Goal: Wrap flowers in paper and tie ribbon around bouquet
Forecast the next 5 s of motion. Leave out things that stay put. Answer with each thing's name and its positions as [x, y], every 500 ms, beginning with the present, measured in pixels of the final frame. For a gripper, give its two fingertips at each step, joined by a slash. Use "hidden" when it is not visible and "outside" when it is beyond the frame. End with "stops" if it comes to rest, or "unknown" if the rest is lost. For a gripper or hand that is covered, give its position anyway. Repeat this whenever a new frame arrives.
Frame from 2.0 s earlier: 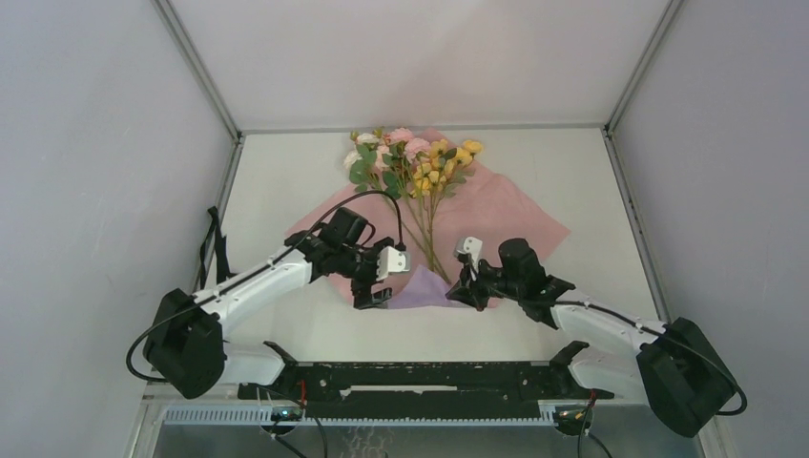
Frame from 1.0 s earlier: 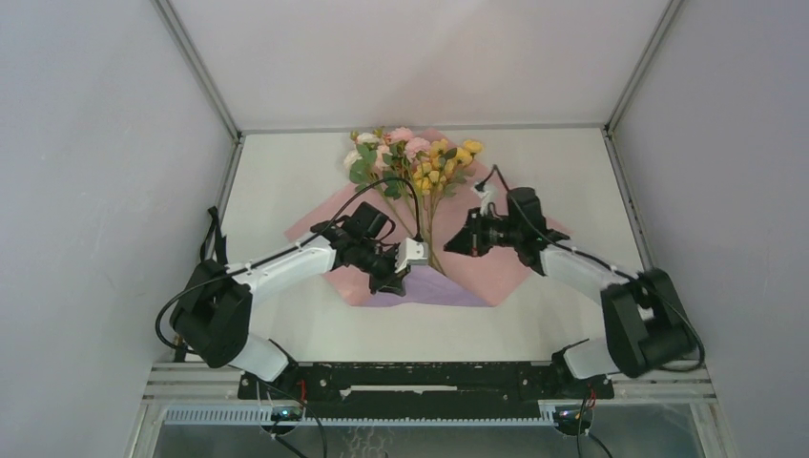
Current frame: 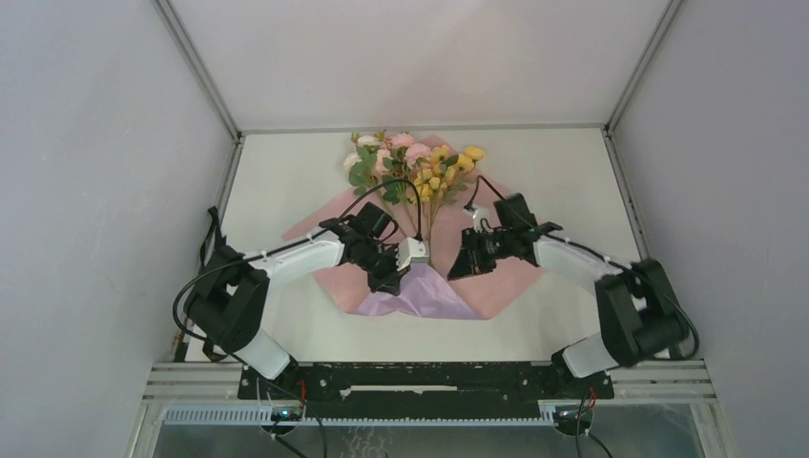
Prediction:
robot's left gripper: [399, 293]/[399, 293] [399, 285]/[399, 285] [397, 287]/[397, 287] [395, 288]/[395, 289] [368, 263]/[373, 279] [401, 303]/[401, 308] [378, 307]/[378, 312] [342, 307]/[343, 312] [399, 275]/[400, 278] [418, 285]/[421, 289] [419, 285]/[422, 288]
robot's right gripper: [447, 278]/[450, 277] [444, 298]/[458, 295] [454, 290]/[469, 287] [452, 299]/[452, 299] [451, 301]/[451, 301] [453, 300]/[453, 300] [456, 300]/[456, 300] [459, 300]/[459, 300] [459, 299]/[460, 299] [491, 268]/[499, 269] [477, 316]/[496, 325]

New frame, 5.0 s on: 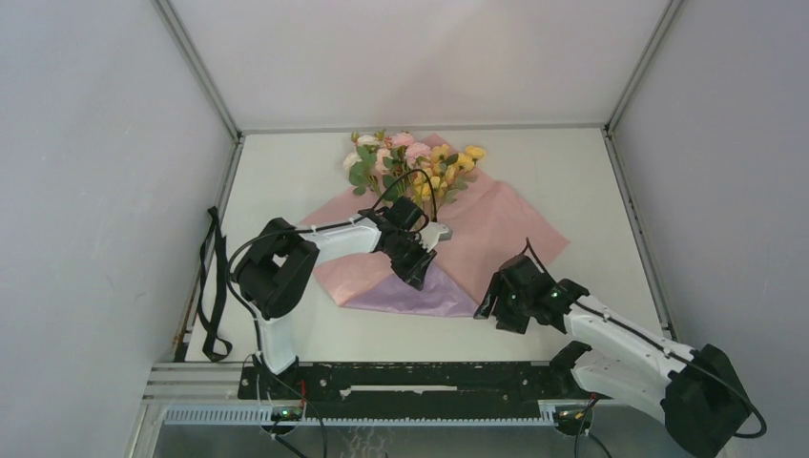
robot's left gripper: [419, 285]/[422, 288] [420, 285]/[423, 288] [418, 284]/[422, 288] [433, 275]/[437, 281] [432, 277]/[436, 283] [432, 278]/[436, 283] [432, 276]/[436, 281] [427, 271]/[432, 276] stops
robot's right gripper: [476, 317]/[496, 326] [481, 310]/[488, 315] [492, 305]/[492, 305] [493, 303]/[493, 303] [481, 298]/[493, 303] [469, 301]/[487, 314] [482, 299]/[482, 299] [463, 281]/[463, 281] [454, 287]/[473, 287] [463, 294]/[482, 302] [479, 284]/[494, 297]

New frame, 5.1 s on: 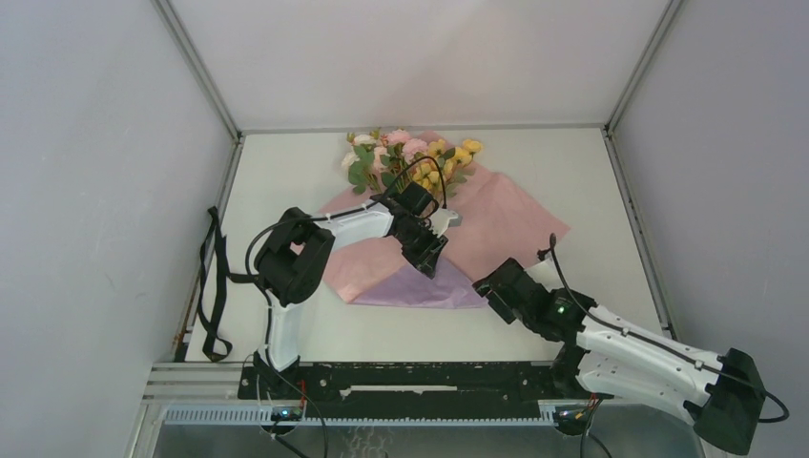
pink and purple wrapping paper: [427, 230] [427, 230] [427, 230] [427, 230] [427, 229] [426, 228] [426, 227] [417, 224] [405, 223] [392, 224] [386, 224]
robot's left gripper: [428, 271]/[433, 276] [428, 271]/[433, 276] [427, 271]/[433, 276] [428, 270]/[433, 276] [428, 270]/[433, 276] [422, 265]/[430, 274] [445, 274]/[452, 282] [445, 273]/[453, 279] [430, 264]/[440, 271] [406, 215]/[422, 226] [412, 209]/[431, 222]
robot's right gripper: [476, 286]/[491, 300] [465, 295]/[479, 310] [470, 294]/[482, 310] [479, 301]/[479, 301] [473, 289]/[473, 289] [473, 283]/[473, 283] [475, 282]/[475, 282] [457, 276]/[457, 276] [433, 283]/[433, 283] [418, 294]/[418, 294] [418, 294]/[418, 294]

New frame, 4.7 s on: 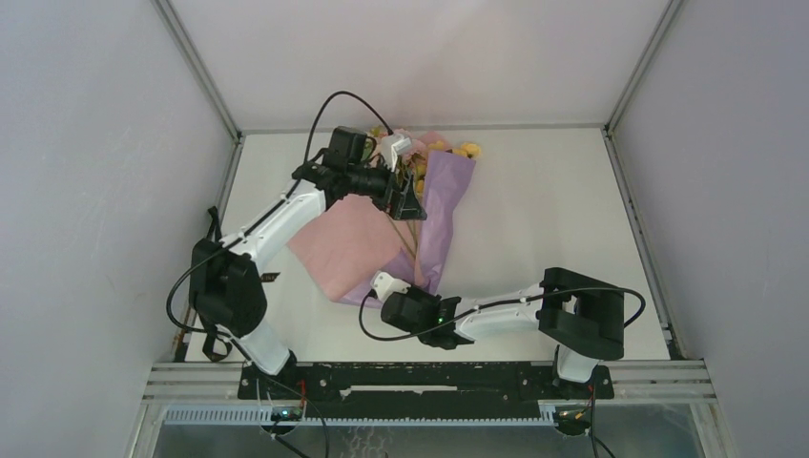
robot's left gripper: [409, 202]/[426, 216] [421, 220]/[430, 225] [397, 228]/[397, 228] [386, 238]/[386, 238] [383, 239]/[383, 239] [380, 237]/[380, 237] [380, 241]/[380, 241] [381, 243]/[381, 243] [397, 250]/[397, 250] stops
robot's right gripper: [418, 294]/[418, 294] [418, 294]/[418, 294] [414, 305]/[419, 294] [400, 286]/[406, 276] [394, 290]/[394, 290] [402, 324]/[402, 324] [423, 244]/[439, 245] [429, 251]/[429, 251] [472, 250]/[475, 251] [417, 290]/[417, 290] [430, 311]/[430, 311]

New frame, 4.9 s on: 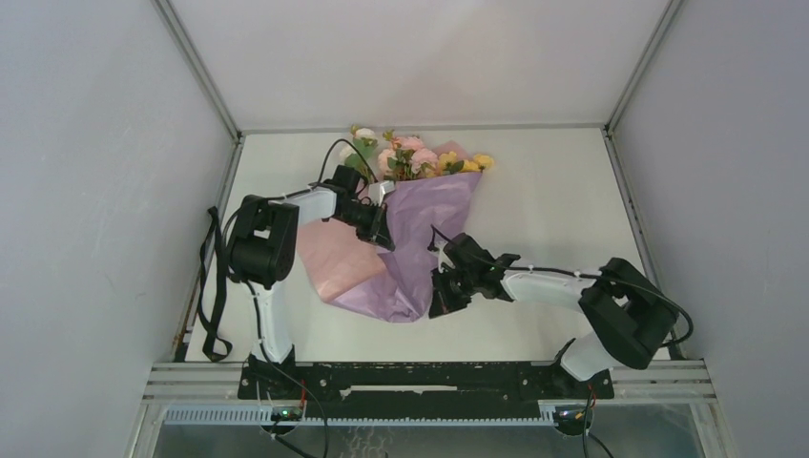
pink and purple wrapping paper: [389, 233] [389, 233] [389, 233] [389, 233] [389, 233] [390, 233] [392, 233] [397, 233] [405, 232] [418, 229] [418, 229]
robot's left gripper: [394, 248]/[394, 248] [394, 248]/[394, 248] [394, 247]/[394, 247] [391, 246]/[396, 247] [288, 231]/[311, 219] [303, 256]/[324, 239] [329, 257]/[341, 245] [346, 239]/[351, 235] [373, 238]/[373, 238] [416, 236]/[416, 236] [417, 247]/[417, 247]
robot's right gripper: [430, 314]/[430, 314] [403, 305]/[403, 305] [411, 322]/[411, 322] [401, 262]/[401, 262] [398, 266]/[398, 266] [398, 266]/[398, 266] [398, 266]/[398, 266] [399, 265]/[399, 265] [400, 265]/[400, 265] [407, 268]/[407, 268] [438, 254]/[441, 254]

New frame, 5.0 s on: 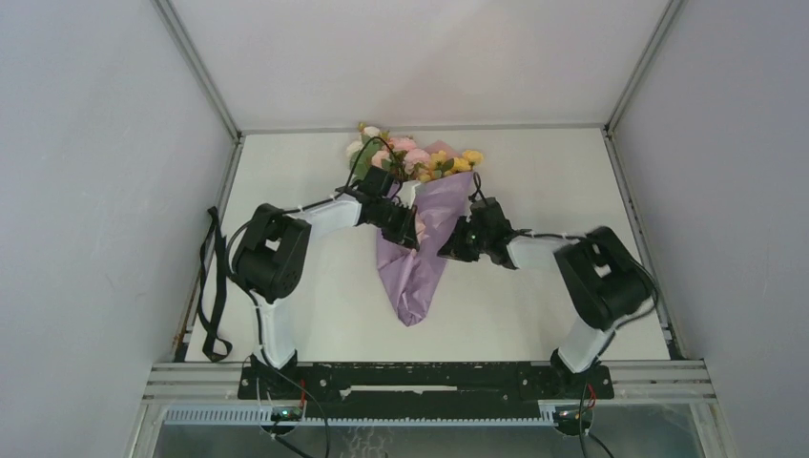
robot's left gripper: [420, 249]/[420, 249] [437, 249]/[437, 249] [435, 253]/[435, 253] [435, 252]/[435, 252] [435, 250]/[441, 263] [419, 272]/[422, 281] [439, 293]/[438, 310] stops
robot's right gripper: [439, 254]/[439, 254] [435, 263]/[435, 263] [447, 218]/[454, 222] [433, 235]/[438, 238] [438, 235]/[438, 235] [437, 234]/[437, 234] [447, 218]/[451, 221] [440, 192]/[451, 194] [443, 201]/[457, 204] [448, 191]/[466, 193] [449, 207]/[468, 210]

